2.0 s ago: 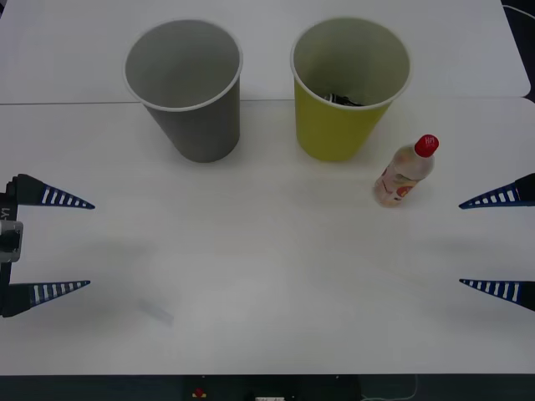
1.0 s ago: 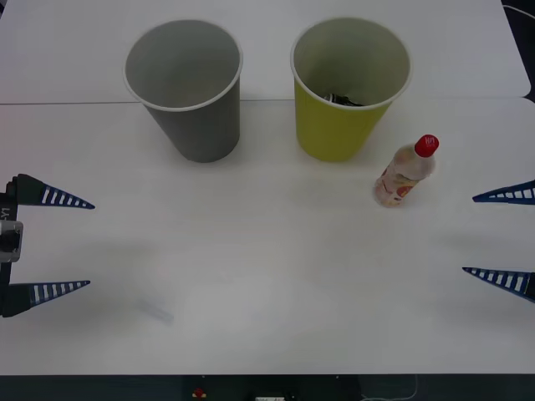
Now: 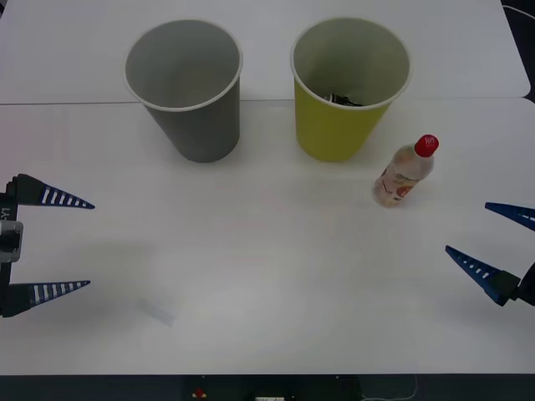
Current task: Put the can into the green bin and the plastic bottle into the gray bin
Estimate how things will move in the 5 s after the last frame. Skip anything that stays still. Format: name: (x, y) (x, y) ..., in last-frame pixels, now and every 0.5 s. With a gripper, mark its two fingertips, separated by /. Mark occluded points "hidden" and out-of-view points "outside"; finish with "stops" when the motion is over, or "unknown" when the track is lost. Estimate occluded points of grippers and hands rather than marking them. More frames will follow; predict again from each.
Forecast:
plastic bottle with red cap: (405, 173) (405, 173) (405, 173) (405, 173) (403, 173) (400, 174) (397, 174) (401, 182) (419, 186) (420, 172) (387, 150)
robot's right gripper: (451, 246)/(487, 208) (438, 227)/(478, 200) (419, 209)/(459, 186) (396, 194)/(435, 174) (378, 183)/(418, 162) (374, 177)/(404, 161) (378, 172)/(388, 166) (380, 181)/(389, 173) (397, 191)/(404, 182) (396, 180)/(404, 171) (359, 161)/(367, 150)

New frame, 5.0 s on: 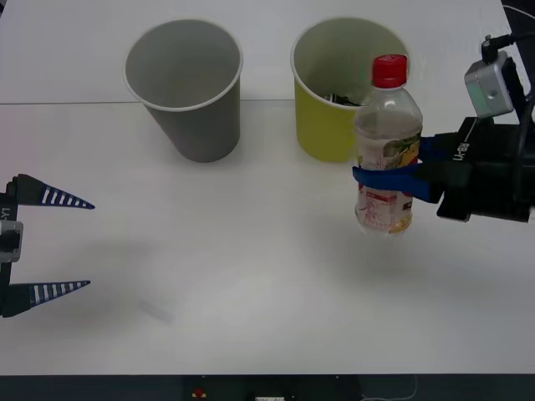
plastic bottle with red cap: (387, 150) (336, 92) (285, 38) (223, 8) (177, 23) (171, 54) (190, 92) (204, 106) stops
robot's right gripper: (359, 161)/(367, 150) (312, 104)/(320, 93) (262, 47)/(272, 39) (202, 0)/outside (153, 9)/(164, 0) (138, 16)/outside (134, 15)/outside (179, 17)/outside (257, 86)/(290, 28) (337, 163)/(358, 95) (394, 226)/(412, 157)

